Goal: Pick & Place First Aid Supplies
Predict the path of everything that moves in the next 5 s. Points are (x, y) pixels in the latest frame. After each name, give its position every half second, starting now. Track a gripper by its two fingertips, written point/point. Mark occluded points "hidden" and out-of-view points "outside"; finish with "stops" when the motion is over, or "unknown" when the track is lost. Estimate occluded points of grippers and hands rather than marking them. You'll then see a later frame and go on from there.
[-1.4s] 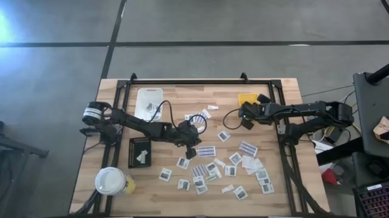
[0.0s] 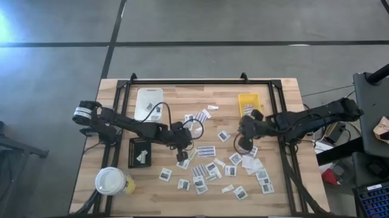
square wipe packet: (190, 124) hidden hidden hidden hidden (193, 133) (194, 136) (194, 139) (194, 140) hidden hidden
robot's left gripper: (191, 144)/(191, 144) (187, 128)/(188, 128) (185, 123)/(185, 123) (184, 124)/(184, 124) (186, 129)/(186, 129) (187, 139)/(187, 139) (187, 143)/(187, 143) (188, 142)/(188, 142) (188, 142)/(188, 142) (189, 142)/(189, 142) (192, 143)/(192, 143)
robot's right gripper: (238, 131)/(239, 129) (227, 136)/(227, 134) (218, 132)/(219, 131) (212, 130)/(213, 129) (210, 134)/(210, 132) (207, 144)/(207, 143) (202, 148)/(200, 144) (199, 146)/(197, 143) (198, 141)/(196, 138) (198, 144)/(196, 142) (198, 145)/(197, 144)

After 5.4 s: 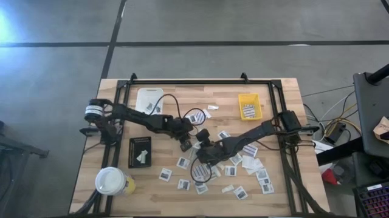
square wipe packet: (198, 145) (202, 144) (213, 145) (210, 145) (208, 145) (207, 145) (203, 145) (198, 144) hidden hidden (156, 115)
robot's left gripper: (190, 138)/(190, 138) (192, 145)/(192, 145) (197, 145)/(197, 145) (198, 145)/(198, 150) (204, 145)/(204, 150) (204, 147)/(204, 148) (202, 146)/(202, 146) (191, 133)/(191, 133) (168, 111)/(168, 111) (156, 105)/(156, 105) (150, 111)/(150, 111)
robot's right gripper: (200, 145)/(200, 144) (208, 141)/(208, 141) (219, 143)/(219, 143) (212, 148)/(212, 148) (209, 149)/(209, 149) (208, 149)/(208, 149) (209, 149)/(209, 148) (214, 150)/(214, 147) stops

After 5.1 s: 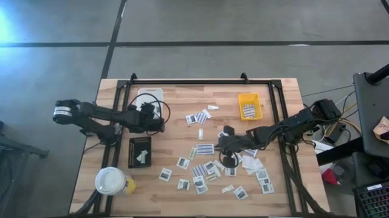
robot's left gripper: (150, 111)/(150, 111) (148, 110)/(151, 111) (154, 106)/(157, 108) (177, 121)/(179, 125) (190, 140)/(191, 144) (198, 148)/(199, 152) (201, 146)/(202, 150) (200, 146)/(201, 150) (199, 145)/(199, 146) stops
robot's right gripper: (215, 150)/(215, 148) (215, 150)/(215, 148) (216, 154)/(216, 152) (219, 161)/(219, 159) (221, 161)/(220, 159) (221, 157)/(220, 155) (220, 155)/(219, 153) (221, 155)/(220, 153) (221, 156)/(220, 155) (216, 154)/(216, 152) (214, 155)/(212, 151)

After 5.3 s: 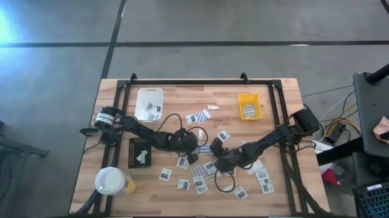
striped bandage pack: (204, 150) (204, 151) (205, 151) (205, 151) (208, 148) (217, 135) (231, 117) (241, 106) hidden hidden hidden
robot's left gripper: (197, 146)/(197, 146) (198, 148)/(198, 148) (199, 149)/(199, 149) (201, 147)/(201, 147) (197, 138)/(197, 138) (193, 141)/(193, 141) stops
robot's right gripper: (214, 153)/(211, 151) (212, 153)/(210, 151) (210, 153)/(209, 152) (210, 151)/(210, 151) (212, 148)/(212, 148) (220, 138)/(220, 138) (234, 117)/(234, 117) (241, 105)/(241, 105) (250, 107)/(250, 107) stops

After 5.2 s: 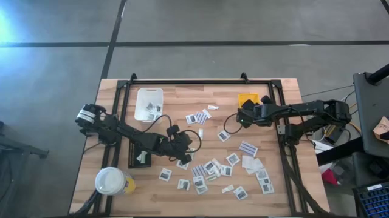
striped bandage pack: (200, 118) (200, 118) (200, 118) (200, 118) (200, 118) (200, 118) (200, 118) (200, 118) (201, 131) (201, 137) hidden
square wipe packet: (191, 119) (191, 119) (191, 119) (191, 119) (191, 119) (191, 119) (191, 119) (192, 119) (195, 130) (195, 136) hidden
small white bandage strip: (201, 134) (201, 134) (201, 134) (201, 134) (201, 134) (201, 134) (201, 134) (201, 134) (200, 142) (199, 148) (198, 150)
robot's left gripper: (192, 141)/(192, 141) (192, 141)/(192, 141) (192, 141)/(192, 141) (189, 139)/(189, 139) (189, 130)/(189, 130) (191, 125)/(191, 126) (190, 120)/(191, 122) (190, 121)/(190, 121) (193, 135)/(193, 135) (193, 143)/(193, 143) (192, 144)/(192, 144)
robot's right gripper: (252, 108)/(252, 107) (249, 110)/(252, 108) (247, 110)/(250, 107) (244, 114)/(246, 112) (232, 124)/(233, 123) (226, 128)/(227, 126) (213, 127)/(214, 126) (207, 127)/(208, 125) (207, 133)/(208, 132) (204, 138)/(205, 136) (197, 140)/(199, 137)

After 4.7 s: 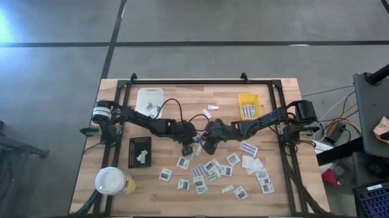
striped bandage pack: (201, 139) hidden hidden (198, 139) (198, 139) (198, 139) (200, 139) (205, 143) (205, 146) stops
square wipe packet: (195, 138) hidden (194, 139) (194, 140) (194, 141) (194, 141) (197, 144) (204, 149) (210, 151) (208, 155) (204, 156)
small white bandage strip: (198, 150) (198, 151) (198, 151) (196, 153) (195, 153) (195, 153) (196, 156) (198, 159) stops
robot's left gripper: (193, 144)/(193, 144) (192, 144)/(192, 144) (192, 144)/(192, 144) (189, 145)/(189, 145) (190, 144)/(190, 144) (190, 143)/(190, 143) (186, 135)/(187, 135) (184, 138)/(186, 141) (192, 151)/(193, 156) (197, 152)/(197, 157) (200, 152)/(201, 157)
robot's right gripper: (201, 139)/(202, 136) (196, 138)/(198, 134) (196, 140)/(198, 136) (197, 144)/(199, 141) (197, 144)/(198, 142) (198, 144)/(198, 144) (199, 147)/(199, 147) (205, 147)/(205, 147) (214, 149)/(214, 149) (212, 155)/(212, 155) (208, 158)/(208, 158)

